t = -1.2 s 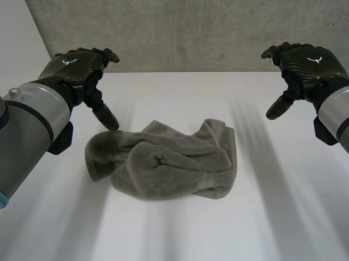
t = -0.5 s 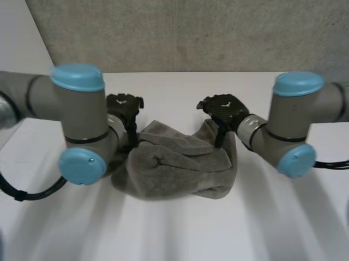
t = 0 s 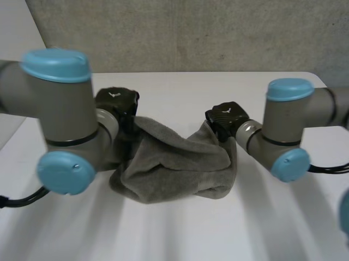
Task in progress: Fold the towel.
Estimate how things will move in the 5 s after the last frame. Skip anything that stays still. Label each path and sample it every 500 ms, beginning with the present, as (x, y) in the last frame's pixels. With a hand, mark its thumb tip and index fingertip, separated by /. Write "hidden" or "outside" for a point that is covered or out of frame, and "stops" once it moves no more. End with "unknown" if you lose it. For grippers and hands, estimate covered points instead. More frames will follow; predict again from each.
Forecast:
gray towel: (164, 158) (159, 176) (153, 188) (155, 184) (163, 167) (172, 151) stops
left robot hand: (134, 128)/(136, 116) (115, 175)/(130, 142) (125, 191)/(151, 140) (144, 197)/(161, 159) (128, 185)/(137, 156) (112, 174)/(112, 154) (101, 171)/(101, 154) (92, 171)/(92, 154) stops
right robot hand: (220, 140)/(209, 123) (252, 161)/(236, 140) (242, 172)/(212, 135) (231, 171)/(201, 143) (230, 181)/(208, 161) (230, 192)/(215, 180) (228, 175)/(206, 158) (225, 152)/(193, 127) (222, 147)/(197, 131) (223, 151)/(200, 135) (234, 149)/(219, 137)

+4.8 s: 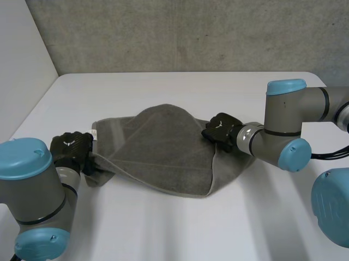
gray towel: (170, 149) (174, 150) (176, 151) (177, 153) (178, 153) (179, 153) (181, 153) (177, 149) (214, 112) (195, 111) (181, 46)
left robot hand: (92, 172)/(92, 156) (92, 173)/(92, 157) (92, 174)/(93, 158) (92, 176)/(94, 158) (92, 176)/(94, 158) (92, 176)/(94, 159) (92, 176)/(94, 159) (92, 172)/(92, 156) (74, 92)/(76, 71) (99, 76)/(101, 63) (86, 70)/(85, 58)
right robot hand: (221, 148)/(205, 136) (253, 151)/(240, 139) (268, 164)/(250, 145) (271, 185)/(243, 152) (268, 182)/(243, 153) (266, 179)/(243, 154) (256, 184)/(239, 164) (267, 158)/(255, 147) (338, 65)/(334, 51) (291, 77)/(281, 62) (287, 72)/(278, 52)

